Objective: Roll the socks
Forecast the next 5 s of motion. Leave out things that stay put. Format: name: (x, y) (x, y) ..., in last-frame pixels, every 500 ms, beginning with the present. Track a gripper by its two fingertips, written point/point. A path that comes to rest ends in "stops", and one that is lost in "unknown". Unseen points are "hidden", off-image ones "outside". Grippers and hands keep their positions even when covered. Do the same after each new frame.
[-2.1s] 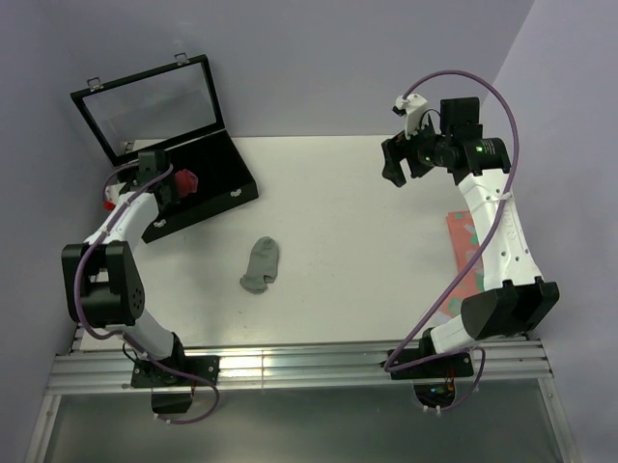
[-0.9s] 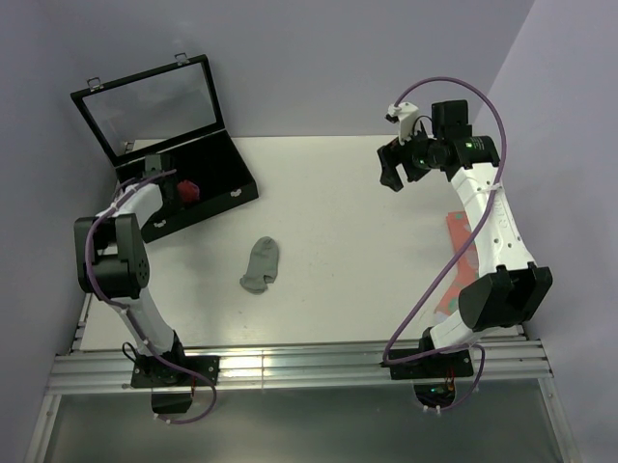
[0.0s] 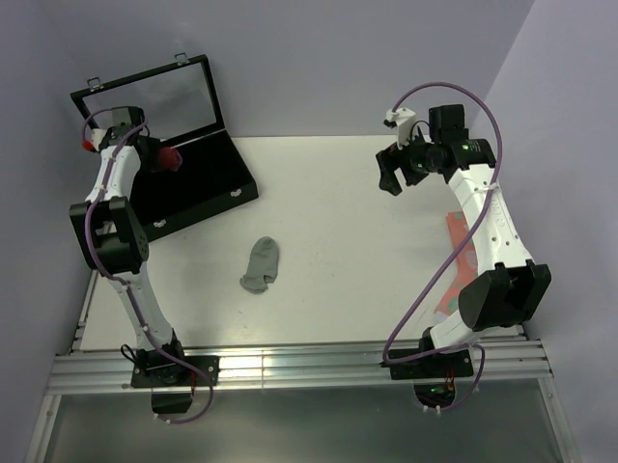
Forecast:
black case with glass lid: (168, 149) (168, 149) (168, 149) (168, 149) (167, 151) (164, 155) (175, 157) (185, 158) stops
dark red sock bundle: (167, 159) (178, 174) (180, 179) (180, 181) (178, 185) (175, 190) (187, 192) (199, 193) stops
robot's left gripper: (155, 164)/(157, 152) (169, 176)/(174, 165) (174, 185)/(178, 174) (173, 188)/(175, 176) (168, 194)/(170, 183) (165, 201)/(168, 190) (184, 206)/(187, 196) (192, 206)/(196, 196) (191, 207)/(198, 193) stops
robot's right gripper: (381, 185)/(403, 169) (379, 191)/(400, 174) (377, 194)/(398, 177) (378, 198)/(398, 181) (377, 200)/(397, 183) (370, 199)/(387, 182) (367, 202)/(383, 184) (367, 206)/(383, 188) stops

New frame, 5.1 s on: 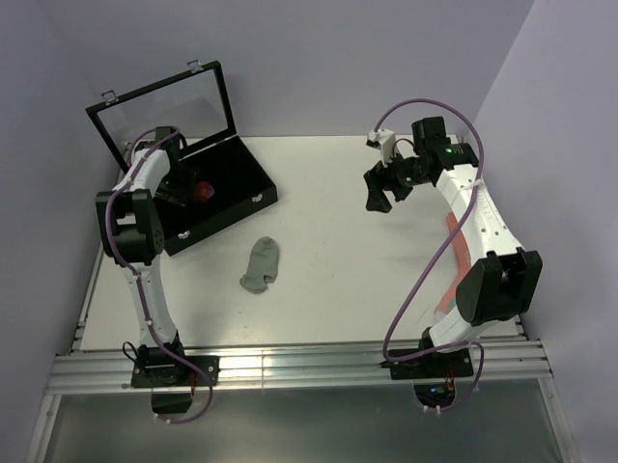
robot's left gripper: (190, 207)/(199, 188) (190, 207)/(199, 188) (190, 202)/(200, 183) (191, 202)/(200, 184) (194, 197)/(196, 193) (193, 200)/(195, 195) (191, 202)/(193, 197) (190, 204)/(192, 199) (191, 206)/(192, 201) (190, 208)/(193, 199) (191, 209)/(197, 192)
robot's right gripper: (367, 207)/(383, 189) (368, 209)/(383, 191) (368, 210)/(383, 191) (368, 212)/(383, 194) (368, 213)/(383, 195) (368, 213)/(383, 195) (368, 216)/(384, 198) stops

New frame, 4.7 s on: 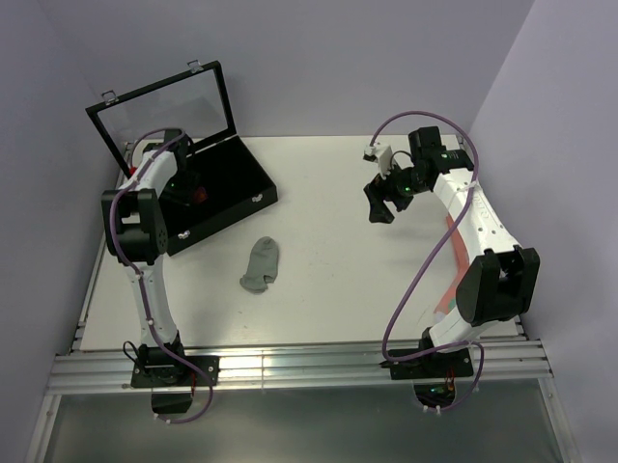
robot's left gripper: (190, 209)/(195, 195) (191, 208)/(198, 191) (189, 209)/(199, 189) (187, 209)/(198, 186) (188, 207)/(199, 182) (186, 207)/(198, 182) (181, 195)/(196, 168) (208, 208)/(223, 187) (200, 191)/(215, 172) (200, 170)/(214, 152) (196, 167)/(210, 149)
robot's right gripper: (371, 219)/(385, 200) (372, 220)/(386, 200) (372, 220)/(386, 200) (372, 222)/(386, 201) (372, 222)/(386, 202) (371, 222)/(384, 202) (369, 211)/(384, 190) (331, 264)/(338, 241) (280, 277)/(283, 262) (254, 290)/(256, 277) (246, 295)/(249, 284)

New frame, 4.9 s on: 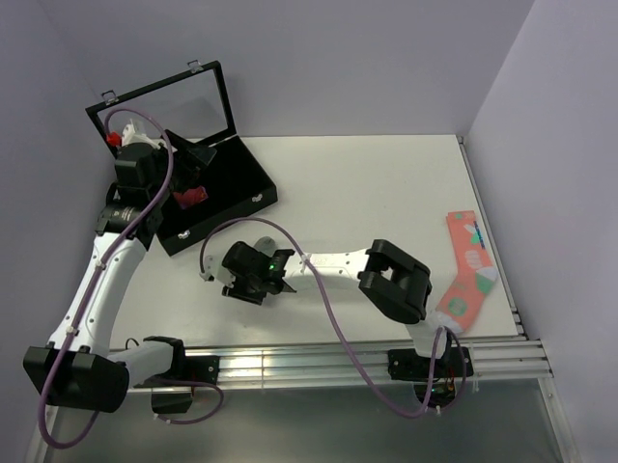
grey sock: (259, 264) (259, 260) (259, 260) (262, 260) hidden (295, 284) (300, 284) (300, 283) (297, 278) hidden (293, 272)
robot's left gripper: (198, 167)/(212, 150) (193, 167)/(208, 149) (193, 167)/(207, 151) (194, 170)/(208, 154) (216, 219)/(229, 207) (245, 245)/(248, 244) (263, 261)/(269, 261) (281, 262)/(286, 261) (292, 265)/(294, 264) (289, 255)/(292, 253) (291, 261)/(294, 259)
robot's right gripper: (248, 297)/(250, 286) (247, 288)/(251, 276) (244, 281)/(249, 267) (248, 285)/(252, 274) (282, 288)/(285, 280) (299, 302)/(300, 298) (303, 298)/(305, 292) (310, 291)/(313, 278) (310, 292)/(312, 277) (301, 303)/(302, 286) (300, 294)/(301, 284)

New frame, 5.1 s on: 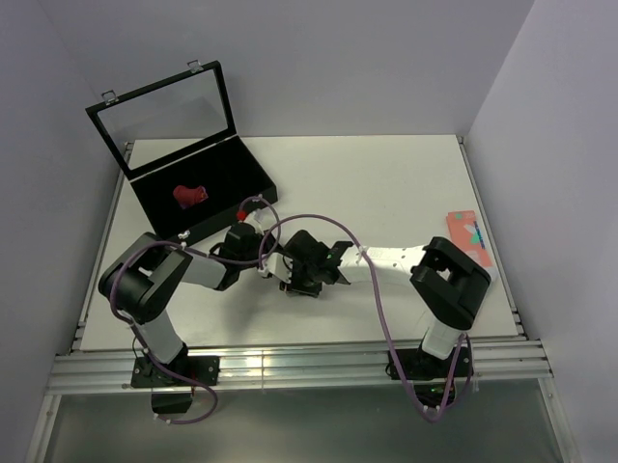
robot's left gripper: (293, 260)/(295, 258) (284, 249)/(288, 246) (261, 251)/(263, 249) (261, 258)/(264, 257) (280, 275)/(290, 279) (283, 272)/(294, 278) (287, 279)/(296, 285) (289, 283)/(297, 288) (292, 286)/(295, 288) (296, 287)/(296, 287) (300, 282)/(300, 282)
robot's right gripper: (300, 294)/(301, 286) (295, 299)/(295, 295) (291, 302)/(291, 300) (295, 288)/(296, 286) (297, 292)/(298, 291) (300, 294)/(301, 293) (300, 294)/(301, 293) (301, 294)/(301, 293) (301, 294)/(302, 293) (304, 286)/(309, 280) (319, 271)/(323, 260)

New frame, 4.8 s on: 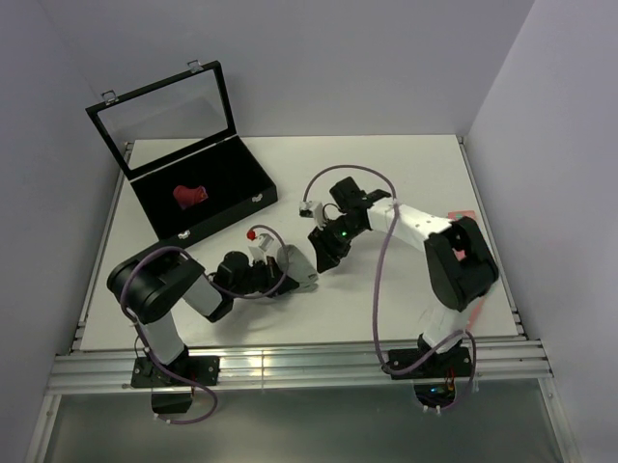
grey sock: (297, 268) (296, 272) (298, 279) (299, 281) (299, 282) (294, 285) (297, 293) (295, 292) (295, 288) stops
robot's left gripper: (298, 284)/(298, 284) (300, 286)/(300, 286) (298, 302)/(298, 302) (298, 304)/(298, 304) (298, 304)/(298, 304) (293, 307)/(294, 306) (279, 291)/(285, 288) (266, 289)/(268, 288) (279, 298)/(285, 300) (283, 290)/(295, 294) (291, 294)/(300, 299)
robot's right gripper: (318, 271)/(323, 262) (313, 295)/(313, 281) (310, 305)/(307, 293) (306, 312)/(304, 302) (306, 311)/(304, 302) (299, 307)/(298, 305) (300, 309)/(300, 307) (299, 308)/(299, 307) stops

